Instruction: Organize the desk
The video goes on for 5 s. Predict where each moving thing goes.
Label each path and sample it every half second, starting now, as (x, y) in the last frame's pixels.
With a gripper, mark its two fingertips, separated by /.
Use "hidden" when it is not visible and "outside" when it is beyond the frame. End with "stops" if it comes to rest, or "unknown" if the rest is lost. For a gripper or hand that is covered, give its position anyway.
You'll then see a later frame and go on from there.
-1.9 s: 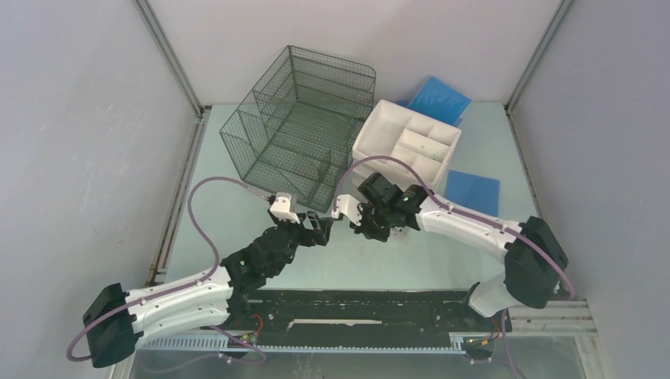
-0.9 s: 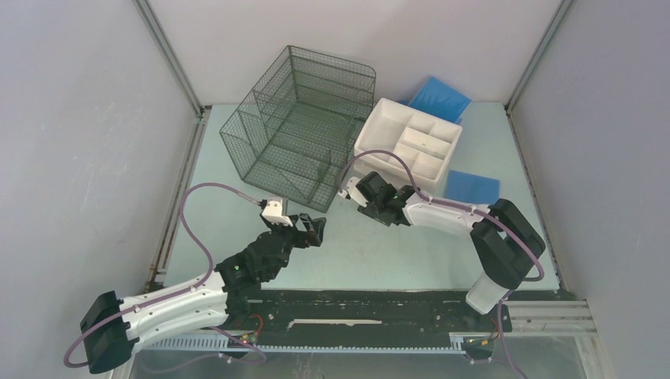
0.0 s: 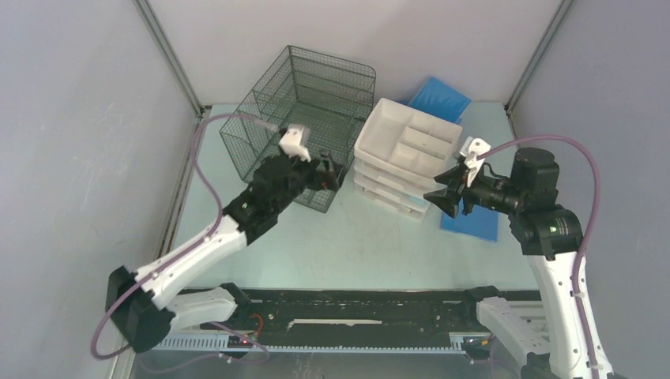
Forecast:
blue plastic folder: (433, 110) (433, 110) (433, 110) (433, 110) (433, 110) (433, 110) (433, 110) (445, 98) (461, 81) (483, 61) (497, 46)
robot's left gripper: (320, 161)/(348, 166) (348, 126)/(373, 132) (359, 126)/(373, 130) (367, 130)/(370, 131) (355, 123)/(381, 131) (310, 144)/(341, 153) (298, 185)/(324, 193) (292, 189)/(318, 196) (292, 189)/(318, 195) (298, 188)/(321, 195) (333, 168)/(347, 172)
robot's right gripper: (424, 195)/(434, 178) (427, 187)/(438, 173) (427, 185)/(438, 172) (429, 184)/(440, 171) (454, 165)/(469, 156) (479, 128)/(496, 129) (459, 123)/(471, 134) (446, 115)/(452, 127) (450, 118)/(450, 118) (495, 60)/(495, 60) (507, 51)/(507, 51)

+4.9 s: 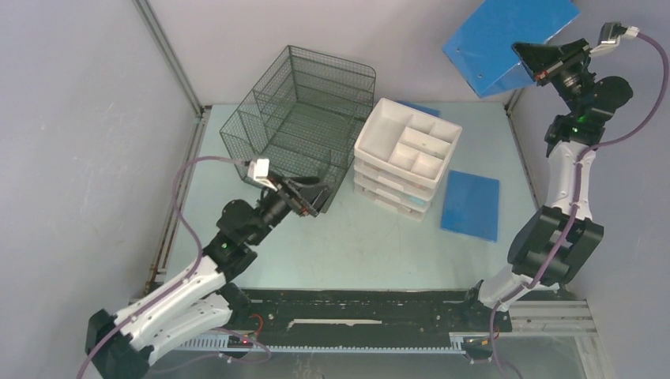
blue plastic folder: (510, 37) (459, 73) (420, 112) (409, 130) (406, 141) (405, 146) (366, 157) (320, 167) (287, 163) (280, 148) (280, 150)
robot's left gripper: (319, 177)/(336, 183) (359, 152)/(365, 155) (370, 152)/(373, 156) (374, 154)/(373, 158) (372, 157)/(371, 160) (374, 163)/(374, 163) (343, 176)/(343, 176) (307, 190)/(307, 190) (278, 171)/(278, 171) (281, 149)/(282, 149) (284, 148)/(284, 148)
robot's right gripper: (515, 44)/(515, 44) (474, 86)/(474, 86) (437, 122)/(437, 122) (421, 146)/(421, 146) (421, 153)/(421, 153) (422, 157)/(424, 153) (431, 177)/(439, 162) (437, 180)/(451, 161) (438, 175)/(454, 159) (433, 175)/(449, 159) (432, 174)/(448, 159)

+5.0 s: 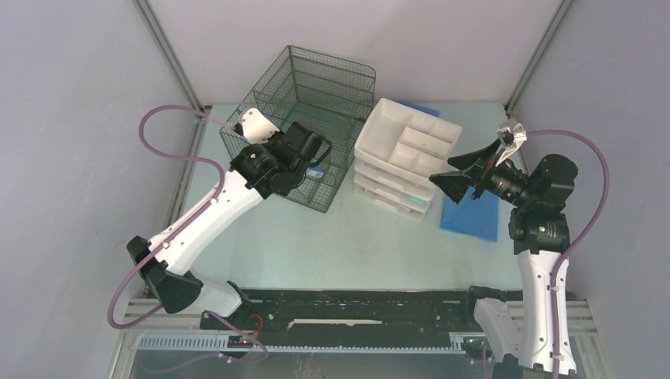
blue plastic folder: (280, 150) (273, 141) (263, 140) (271, 151) (274, 158) (281, 166) (280, 165) (279, 164) (278, 163) (279, 160) (276, 157)
robot's left gripper: (284, 148)/(284, 147) (275, 147)/(275, 147) (266, 147)/(266, 147) (272, 155)/(273, 155) (274, 161)/(278, 156) (271, 165)/(284, 151) (292, 165)/(314, 157) (299, 168)/(319, 158) (297, 170)/(317, 161) (296, 162)/(299, 160) (292, 161)/(295, 159)

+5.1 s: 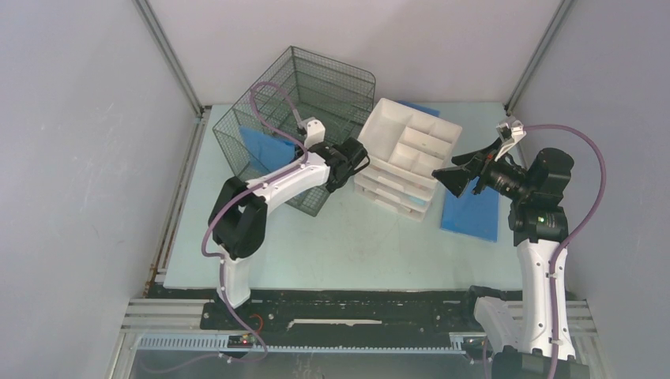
blue plastic folder: (275, 157) (268, 161) (267, 161) (265, 157) (263, 151) (260, 152) (259, 157) (259, 162) stops
robot's left gripper: (291, 162)/(296, 160) (285, 169)/(303, 162) (280, 162)/(298, 153) (282, 158)/(284, 157) (277, 153)/(277, 153) (276, 158)/(276, 158) (279, 160)/(279, 160) (273, 168)/(285, 160) (283, 158)/(310, 153) (315, 172)/(339, 178) (307, 171)/(331, 177)
robot's right gripper: (435, 170)/(453, 158) (435, 170)/(453, 158) (435, 170)/(453, 158) (435, 170)/(453, 158) (435, 170)/(452, 158) (435, 170)/(453, 158) (435, 170)/(453, 158) (435, 170)/(453, 158) (435, 171)/(452, 158) (448, 156)/(471, 151) (474, 126)/(495, 131)

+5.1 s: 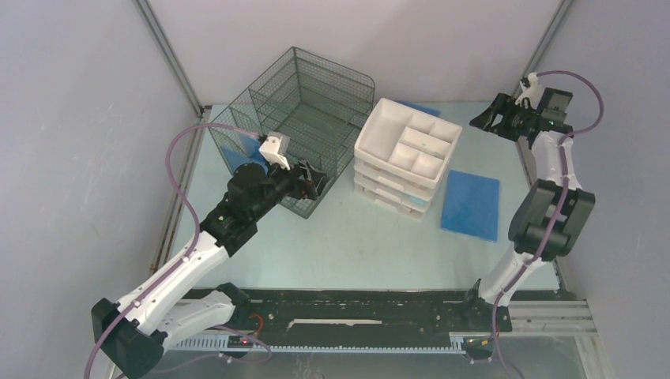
blue plastic folder: (409, 131) (409, 131) (409, 131) (409, 131) (419, 129) (445, 120) (468, 118) (485, 127) (494, 147) (485, 171) (477, 173)
robot's left gripper: (306, 168)/(330, 173) (313, 158)/(336, 160) (315, 153)/(338, 154) (310, 151)/(334, 151) (305, 152)/(329, 153) (304, 157)/(326, 158) (310, 164)/(330, 167) (328, 171)/(345, 176) (354, 190)/(371, 199) (372, 220)/(387, 226) (387, 219)/(396, 224)
robot's right gripper: (472, 122)/(490, 129) (449, 127)/(460, 135) (429, 126)/(436, 138) (419, 126)/(427, 139) (421, 137)/(421, 137) (453, 118)/(453, 118) (473, 125)/(473, 125) (497, 124)/(497, 124) (516, 155)/(516, 155) (494, 191)/(494, 191) (487, 187)/(487, 187)

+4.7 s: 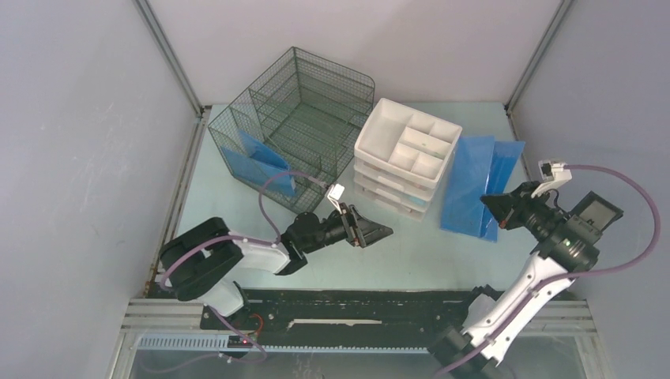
blue plastic folder: (481, 183) (467, 171) (424, 187) (385, 210) (365, 233) (365, 233) (365, 233) (365, 233) (364, 233) (358, 232) (347, 226)
robot's left gripper: (381, 225)/(392, 229) (393, 210)/(403, 217) (390, 190)/(401, 199) (379, 204)/(392, 211) (350, 219)/(368, 222) (331, 247)/(350, 241) (357, 264)/(368, 255) (371, 265)/(378, 256) (377, 260)/(379, 257) (369, 258)/(369, 258) (362, 249)/(362, 249)
robot's right gripper: (484, 195)/(484, 195) (494, 172)/(494, 172) (465, 155)/(465, 155) (418, 171)/(418, 171) (391, 247)/(395, 226) (388, 250)/(393, 229) (395, 239)/(402, 217) (396, 238)/(403, 217) (396, 238)/(403, 217) (395, 240)/(402, 216) (401, 251)/(401, 218)

